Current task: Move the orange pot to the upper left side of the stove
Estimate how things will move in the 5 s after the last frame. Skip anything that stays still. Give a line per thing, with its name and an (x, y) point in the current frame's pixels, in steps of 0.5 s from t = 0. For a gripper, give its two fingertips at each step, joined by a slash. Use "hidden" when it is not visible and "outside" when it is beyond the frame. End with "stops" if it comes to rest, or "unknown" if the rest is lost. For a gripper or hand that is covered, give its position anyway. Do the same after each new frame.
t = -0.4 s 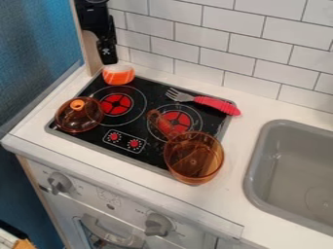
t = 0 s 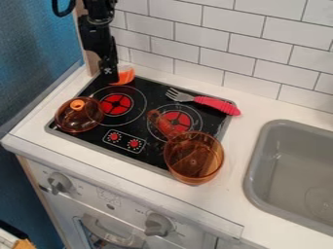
orange transparent pot: (190, 153) (190, 153) (190, 153) (190, 153) (190, 153) (190, 153) (190, 153) (193, 145) (193, 136) (179, 109) (148, 85)
black robot gripper: (110, 83)/(114, 74) (138, 100)/(141, 89) (166, 116)/(168, 104) (191, 143)/(193, 127) (200, 183)/(200, 159) (207, 195)/(203, 169) (210, 192)/(203, 171) (210, 190)/(203, 167) (209, 178)/(202, 159) (202, 145)/(194, 132) (181, 116)/(169, 108)

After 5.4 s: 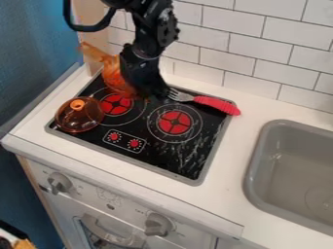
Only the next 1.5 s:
orange transparent pot: (124, 74) (121, 85) (124, 87) (122, 90)
black robot gripper: (162, 101)/(148, 96) (157, 105)/(142, 103) stops

